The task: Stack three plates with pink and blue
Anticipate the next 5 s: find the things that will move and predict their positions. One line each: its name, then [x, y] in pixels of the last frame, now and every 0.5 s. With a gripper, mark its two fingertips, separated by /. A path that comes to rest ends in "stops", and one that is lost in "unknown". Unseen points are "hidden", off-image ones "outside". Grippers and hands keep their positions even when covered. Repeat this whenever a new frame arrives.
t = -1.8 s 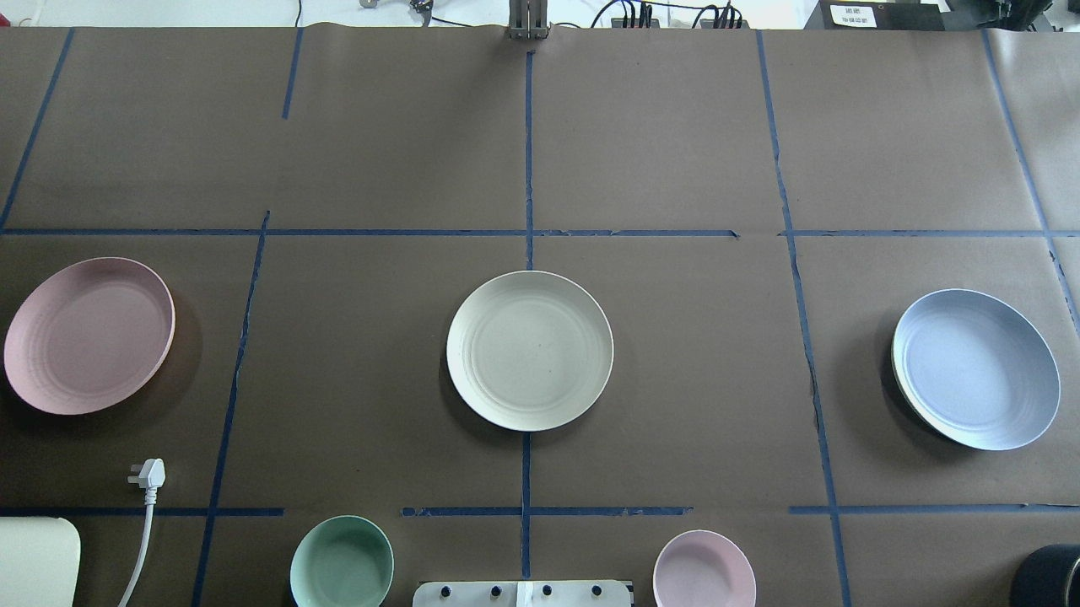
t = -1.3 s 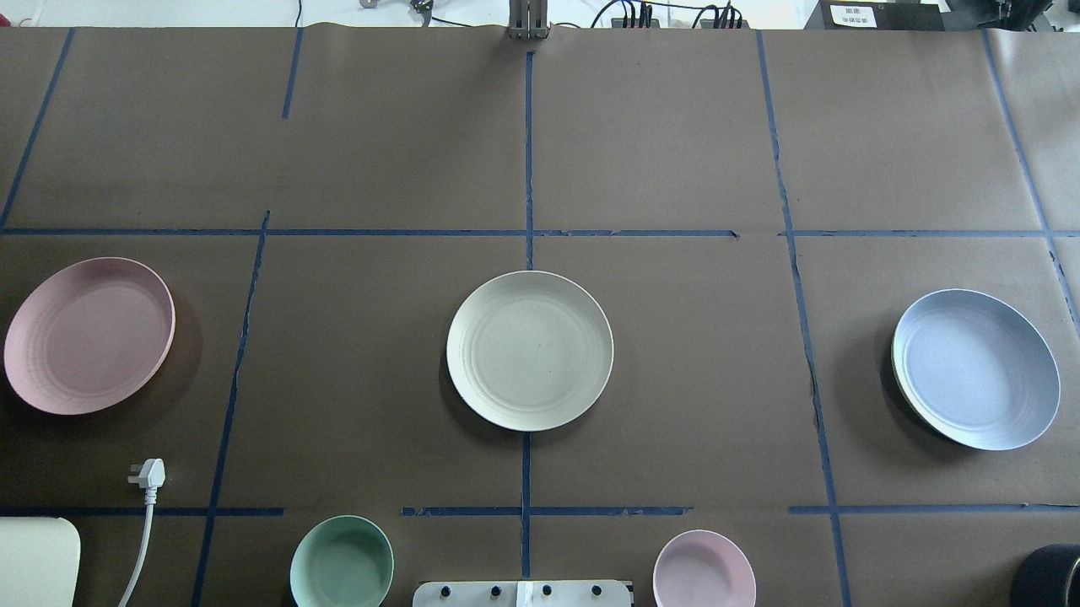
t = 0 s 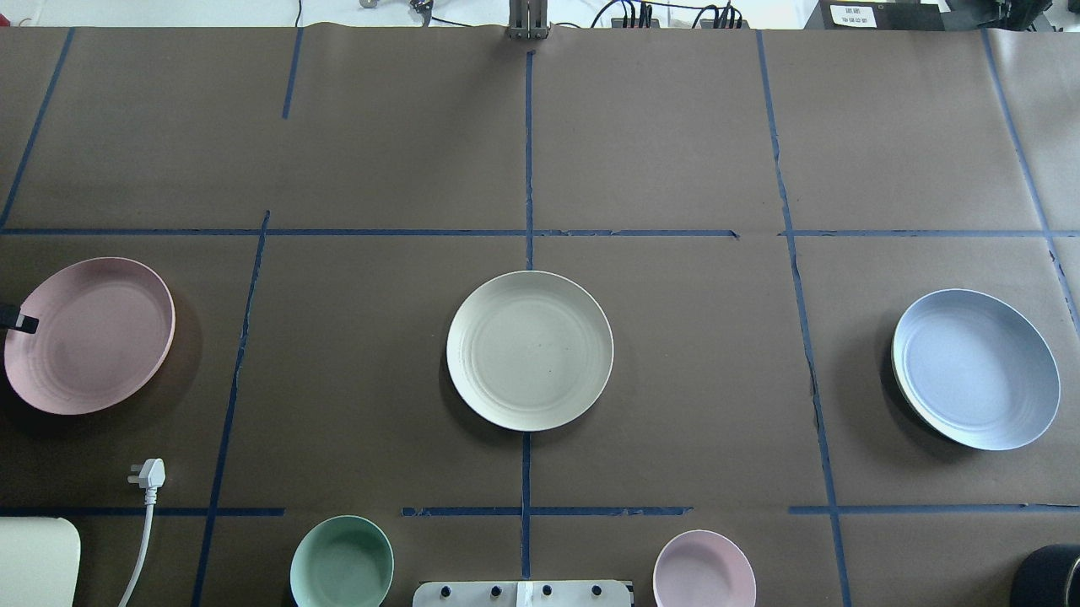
pink plate: [89, 336] [92, 339] [161, 319] [276, 284] [396, 256] [493, 296] [528, 321] [531, 339] [532, 349] stops
robot's left gripper: outside/[30, 328] [16, 336]/[26, 336] [48, 336]/[50, 335] [139, 256]/[141, 255] [325, 277]/[327, 276] [432, 320]/[435, 319] [450, 336]/[453, 335] [433, 347]/[459, 340] [296, 272]/[351, 269] outside/[41, 251] outside

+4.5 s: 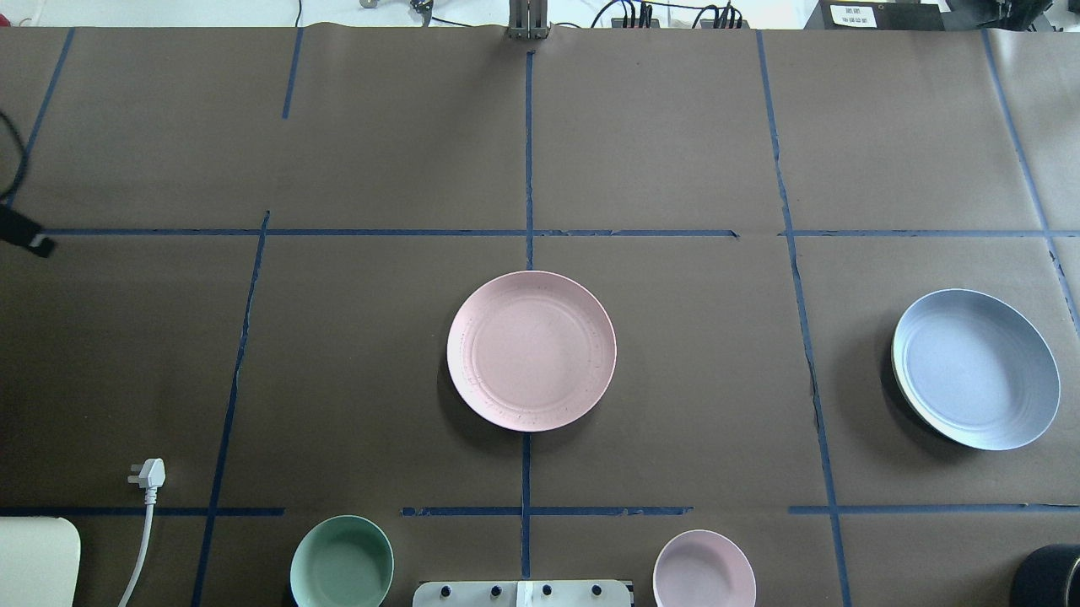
light blue plate: [975, 369] [975, 369] [975, 369] [975, 369] [975, 369] [975, 368] [970, 368] [921, 330] [753, 273] [626, 294] [530, 321]
robot's left gripper: outside/[54, 250] outside outside outside stops
robot's right gripper: outside outside outside [1041, 361]/outside [1026, 369]/[1062, 372] [1023, 372]/[1050, 373] [1028, 372]/[1032, 372] [985, 337]/[987, 338] [830, 290]/[832, 291] [664, 307]/[667, 308] [605, 346]/[609, 347]

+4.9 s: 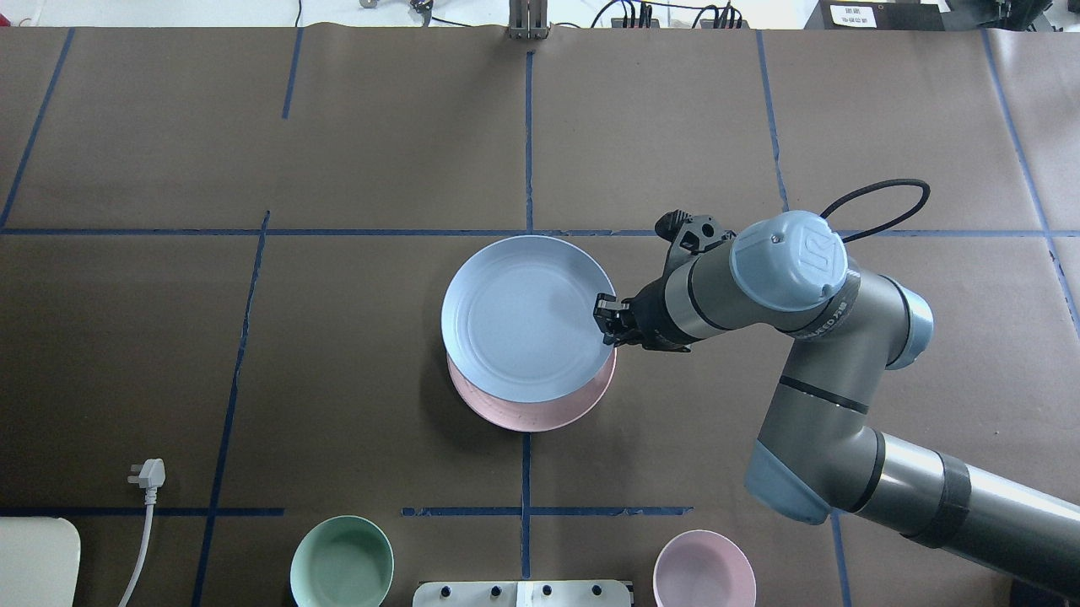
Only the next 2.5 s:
light blue plate: [530, 319] [530, 328] [531, 337] [532, 347] stops
robot's right gripper: [609, 341]/[612, 342] [605, 339]/[639, 351] [698, 264]/[760, 272] [944, 216]/[1007, 206] outside outside

